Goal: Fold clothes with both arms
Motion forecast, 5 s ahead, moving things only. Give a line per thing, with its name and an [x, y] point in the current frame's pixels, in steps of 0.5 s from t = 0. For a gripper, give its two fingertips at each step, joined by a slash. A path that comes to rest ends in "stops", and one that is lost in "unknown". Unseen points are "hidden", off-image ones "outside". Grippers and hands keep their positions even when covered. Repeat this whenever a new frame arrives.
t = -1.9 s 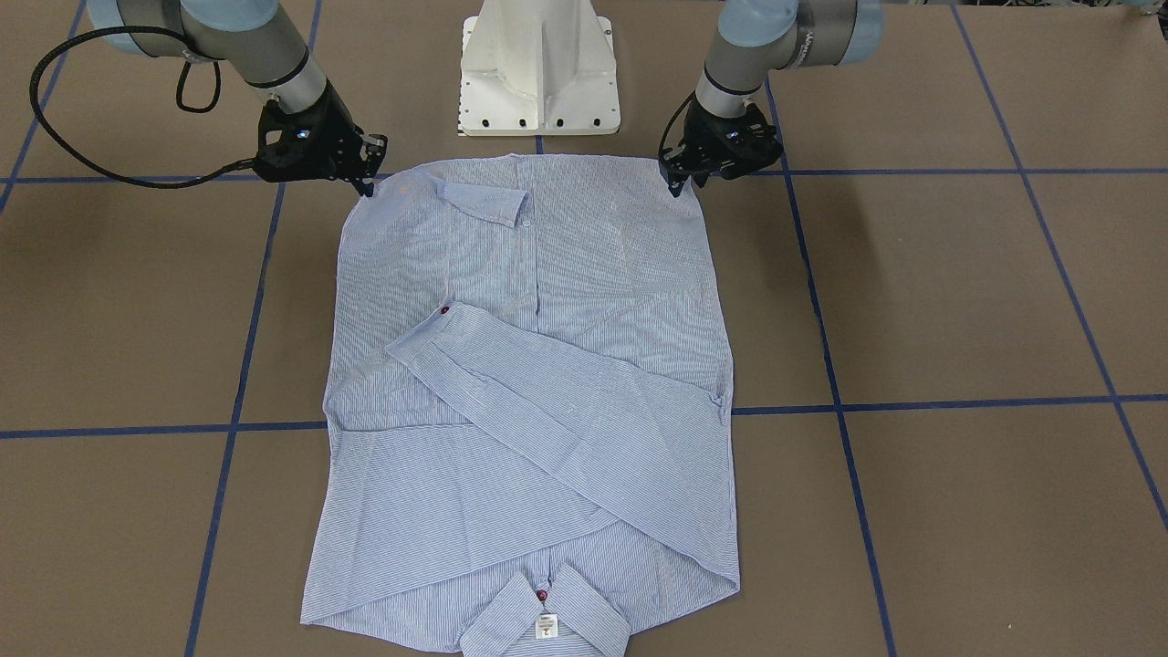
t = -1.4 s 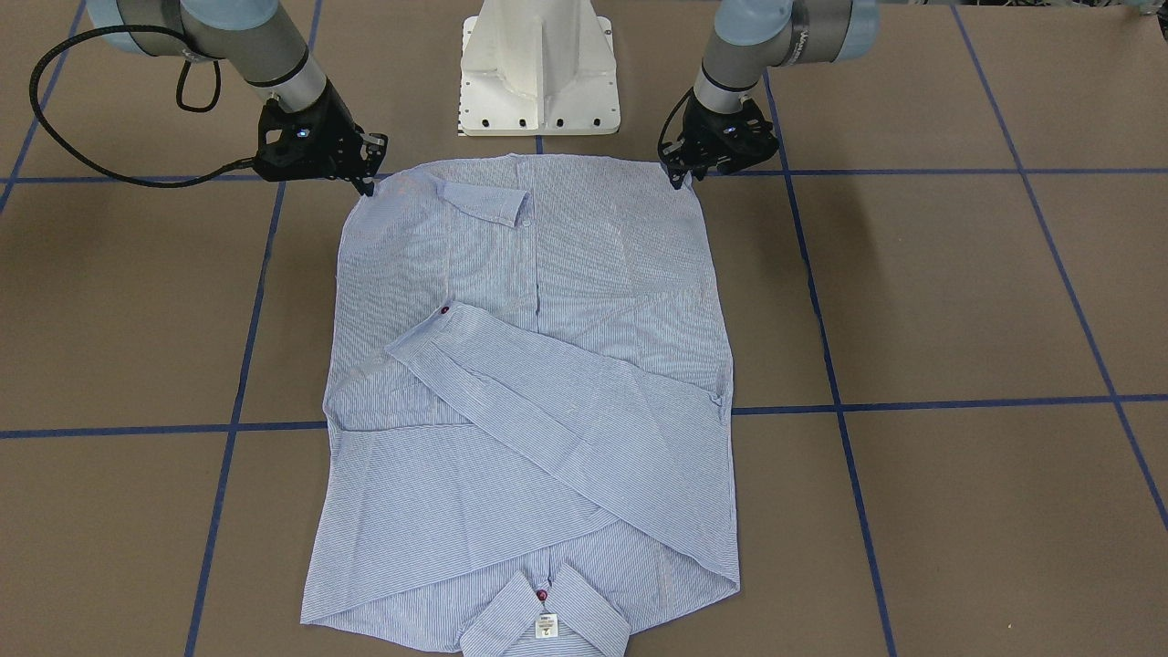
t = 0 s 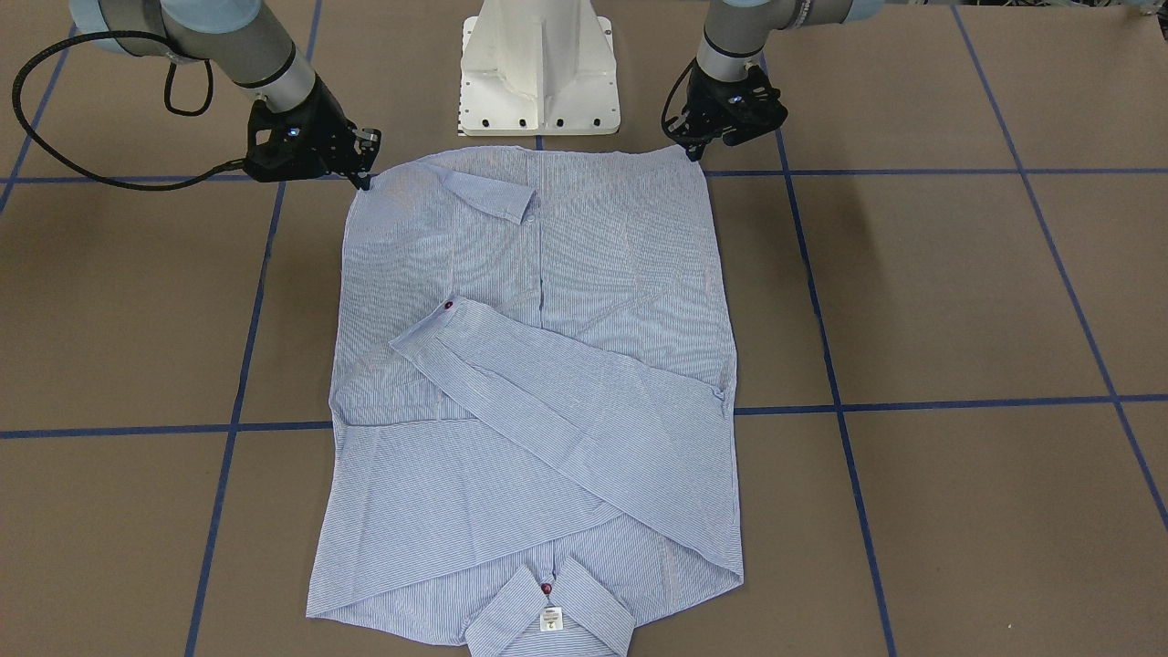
light blue striped shirt: [535, 400] [545, 376] [557, 348] [555, 329] [553, 311] [552, 299] [554, 309] [562, 333] [569, 357] [570, 373] [568, 386]
robot's left gripper: [692, 159]/[692, 159] [695, 147]/[695, 147] [705, 105]/[705, 105] [693, 71]/[693, 71] [687, 46]/[687, 46] [680, 59]/[680, 59] [702, 98]/[702, 98] [735, 143]/[735, 143] [756, 199]/[756, 199] [790, 257]/[789, 257] [790, 314]/[790, 314]
robot's right gripper: [366, 186]/[366, 186] [367, 167]/[366, 167] [368, 126]/[367, 126] [349, 88]/[349, 88] [341, 71]/[341, 71] [333, 97]/[332, 97] [335, 155]/[334, 155] [343, 229]/[342, 229] [364, 306]/[363, 306] [364, 366]/[364, 366] [364, 408]/[363, 408]

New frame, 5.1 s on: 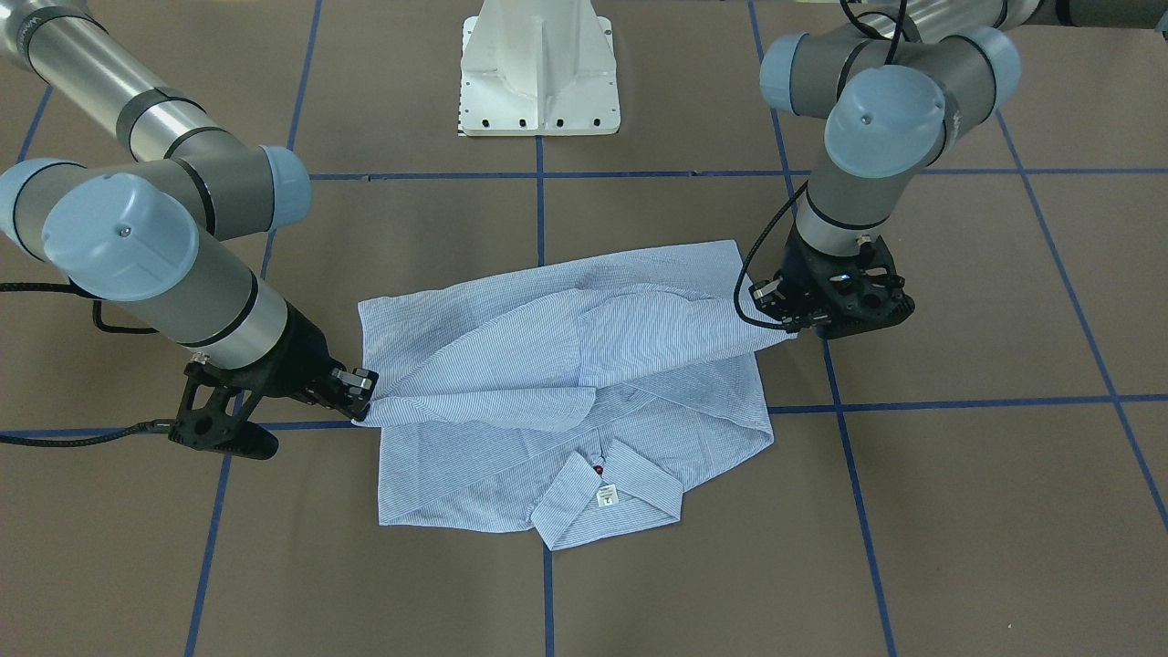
light blue striped shirt: [568, 389] [568, 389] [568, 389] [571, 389] [571, 389] [571, 389] [571, 389] [571, 389] [571, 389] [555, 379] [512, 343]
robot's left gripper: [789, 326]/[789, 326] [807, 362]/[807, 362] [811, 370]/[811, 370] [820, 370]/[803, 374] [853, 361]/[786, 374] [851, 350]/[781, 363] [849, 335]/[777, 348] [850, 332]/[778, 345] [851, 331]/[780, 345] [854, 331]/[782, 345] [856, 322]/[783, 336]
robot's right gripper: [363, 412]/[362, 412] [353, 425]/[352, 425] [358, 428]/[358, 427] [371, 441]/[359, 439] [403, 424]/[340, 418] [418, 352]/[354, 351] [398, 339]/[339, 336] [397, 328]/[352, 327] [378, 325]/[378, 325] [370, 296]/[370, 296] [350, 232]/[349, 232]

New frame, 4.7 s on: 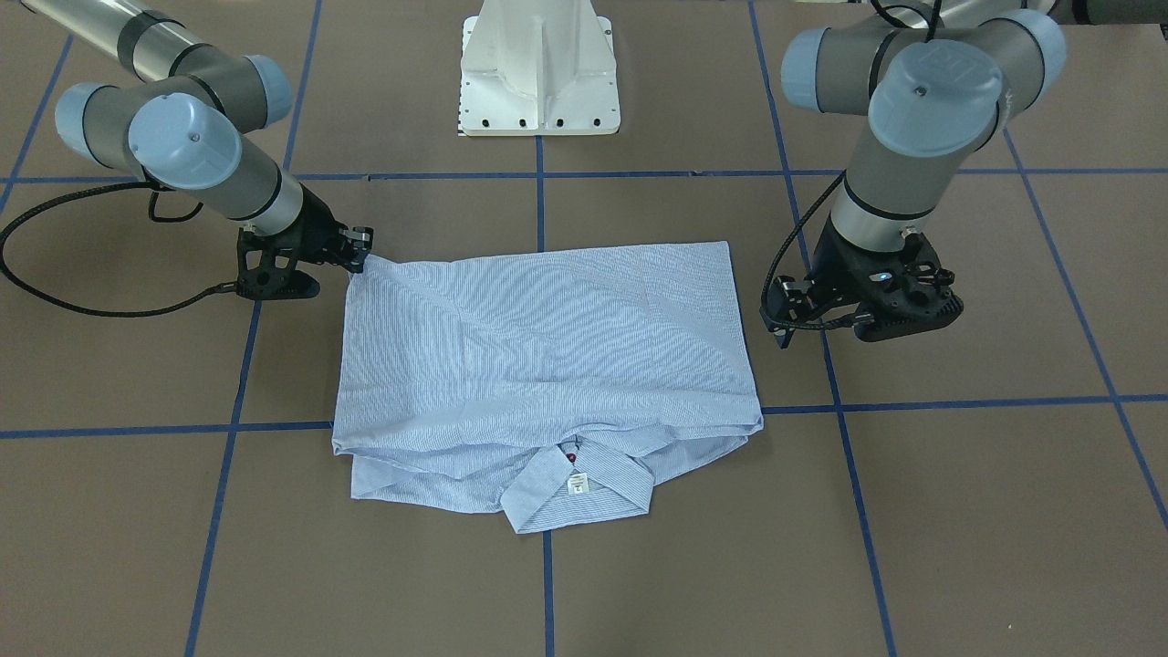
light blue striped shirt: [546, 372] [488, 321] [454, 284] [435, 255] stops
robot's left gripper: [855, 327]/[782, 341] [858, 322]/[785, 337] [857, 311]/[783, 326] [827, 289]/[755, 301] [712, 217]/[650, 223] [640, 195]/[591, 203] [648, 209]/[602, 221] [657, 210]/[612, 223] [652, 209]/[613, 220] [646, 212]/[614, 221] [630, 216]/[624, 217]
robot's right gripper: [360, 269]/[360, 269] [338, 202]/[337, 202] [320, 119]/[319, 119] [339, 104]/[322, 104] [371, 152]/[317, 156] [372, 173]/[312, 182] [377, 178]/[317, 187] [378, 178]/[317, 187] [377, 178]/[317, 187] [373, 181]/[313, 190] [370, 185]/[310, 193]

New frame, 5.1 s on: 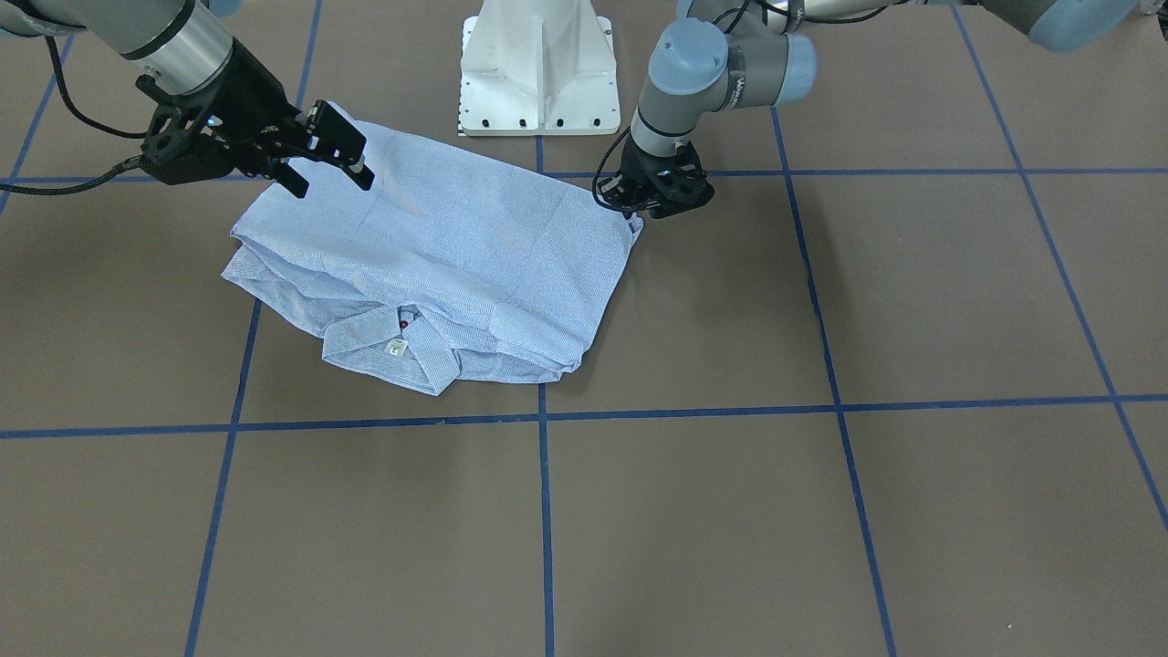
light blue striped shirt: [434, 254] [461, 273] [487, 293] [498, 328] [507, 356] [516, 373] stops
robot's left gripper: [628, 215]/[626, 215] [646, 222]/[645, 223] [681, 306]/[680, 307] [662, 415]/[660, 415] [656, 491]/[655, 492] [658, 505]/[652, 505] [685, 490]/[635, 497] [700, 403]/[628, 410] [698, 389]/[624, 395] stops
robot's right gripper: [369, 186]/[309, 193] [366, 188]/[306, 195] [362, 191]/[302, 198] [359, 198]/[298, 204] [356, 203]/[295, 209] [358, 217]/[297, 222] [376, 239]/[312, 246] [403, 251]/[341, 257] [442, 269]/[386, 273] [447, 272]/[409, 276] [464, 273]/[433, 277]

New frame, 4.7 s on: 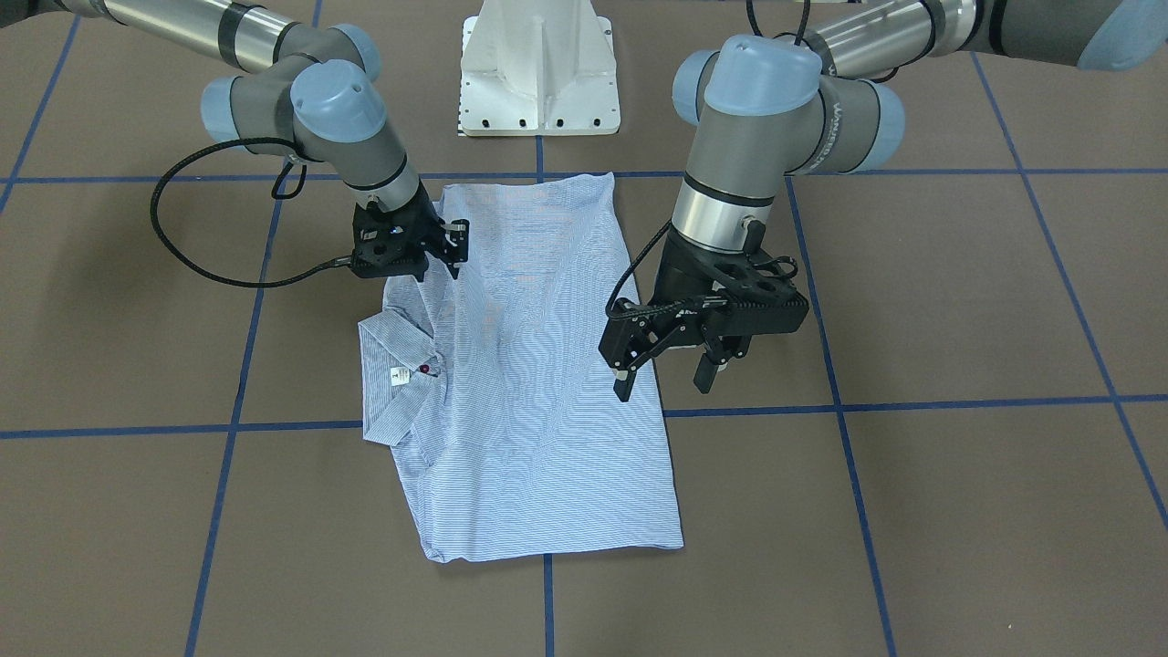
robot's left gripper: [697, 389]/[623, 395] [695, 388]/[621, 394] [691, 386]/[617, 390] [690, 386]/[618, 390] [688, 381]/[616, 385] [688, 377]/[614, 379] [692, 372]/[614, 371] stops
robot's right gripper: [456, 274]/[423, 277] [466, 272]/[437, 275] [453, 272]/[453, 272] [459, 261]/[459, 261] [442, 239]/[442, 239] [438, 235]/[438, 235] [457, 252]/[450, 254] [464, 246]/[450, 249] [472, 229]/[443, 235] [471, 229]/[443, 234] [474, 226]/[453, 229]

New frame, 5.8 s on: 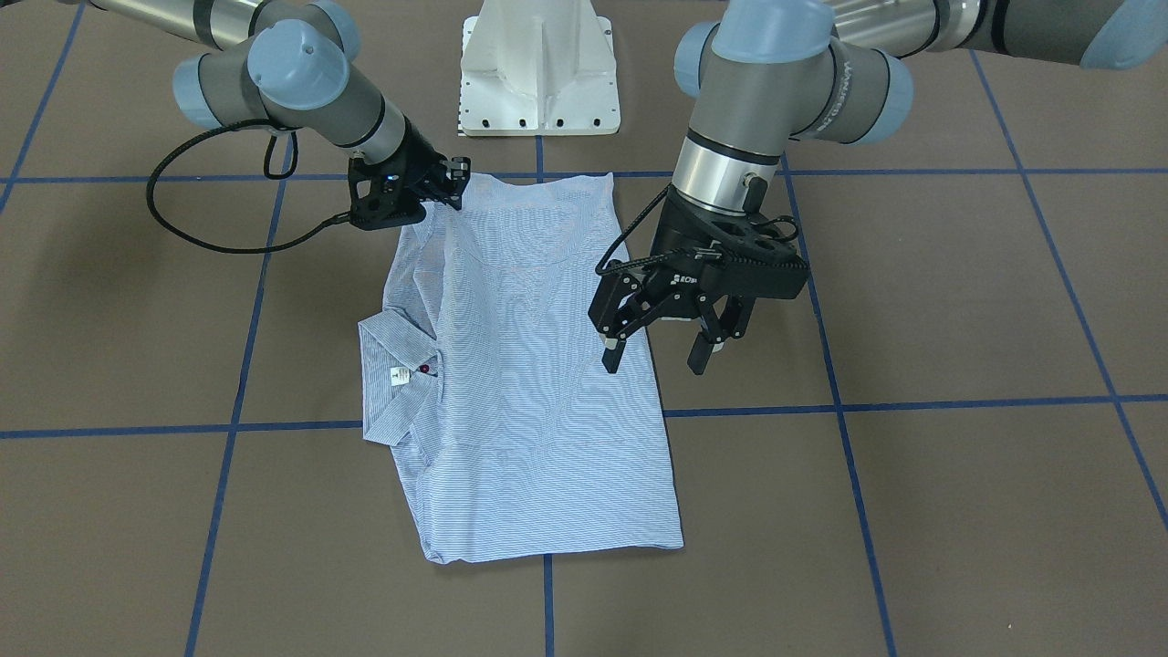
robot's right gripper: [458, 205]/[458, 205] [438, 206]/[437, 206] [454, 213]/[421, 213] [476, 223]/[414, 227] [437, 273]/[371, 285] [428, 318]/[369, 335] [439, 331]/[383, 346] [427, 340]/[373, 350] [445, 347]/[391, 356] [457, 345]/[405, 353] [450, 348]/[422, 353]

